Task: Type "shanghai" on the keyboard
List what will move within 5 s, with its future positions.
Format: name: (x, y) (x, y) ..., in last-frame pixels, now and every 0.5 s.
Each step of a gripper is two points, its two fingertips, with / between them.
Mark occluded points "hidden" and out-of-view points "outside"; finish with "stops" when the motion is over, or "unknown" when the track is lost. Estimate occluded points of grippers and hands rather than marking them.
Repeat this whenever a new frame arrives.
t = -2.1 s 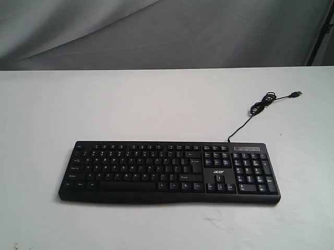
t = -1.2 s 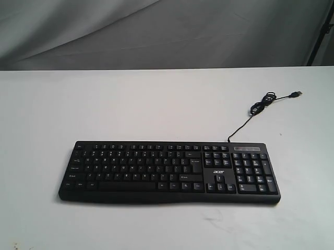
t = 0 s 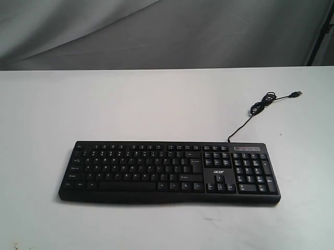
robot's right gripper: outside outside (277, 18)/(277, 18) (124, 86)/(124, 86) (84, 154)/(84, 154) (86, 164)/(86, 164) (89, 166)/(89, 166) (92, 166)/(92, 166) (89, 151)/(89, 151) (136, 153)/(136, 153) (132, 159)/(132, 159)

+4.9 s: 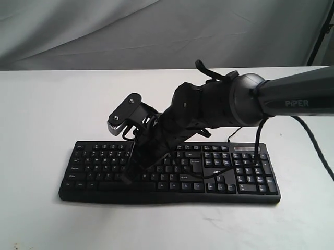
robot's right gripper: (133, 159)/(133, 159) (129, 165)/(129, 165) (130, 168)/(130, 168) (130, 166)/(130, 166) (91, 152)/(91, 152) (79, 158)/(79, 158) (85, 165)/(85, 165) (84, 165)/(84, 165) (83, 158)/(83, 158) (130, 168)/(130, 168) (131, 173)/(131, 173)

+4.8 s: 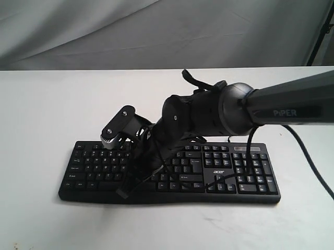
robot's right gripper: (131, 171)/(131, 171) (133, 176)/(133, 176) (130, 174)/(130, 174) (118, 160)/(118, 160) (118, 163)/(118, 163) (119, 165)/(119, 165) (123, 162)/(123, 162) (127, 162)/(127, 162) (131, 167)/(131, 167) (128, 168)/(128, 168) (122, 156)/(122, 156)

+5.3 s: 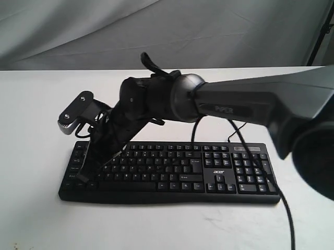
robot's right gripper: (93, 158)/(93, 158) (82, 164)/(82, 164) (86, 160)/(86, 160) (139, 154)/(139, 154) (142, 156)/(142, 156) (143, 158)/(143, 158) (146, 155)/(146, 155) (146, 158)/(146, 158) (146, 158)/(146, 158) (154, 117)/(154, 117) (171, 106)/(171, 106)

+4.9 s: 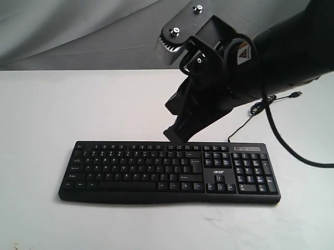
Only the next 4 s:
robot's right gripper: (170, 108)/(170, 108) (163, 68)/(163, 68) outside outside outside outside outside outside outside

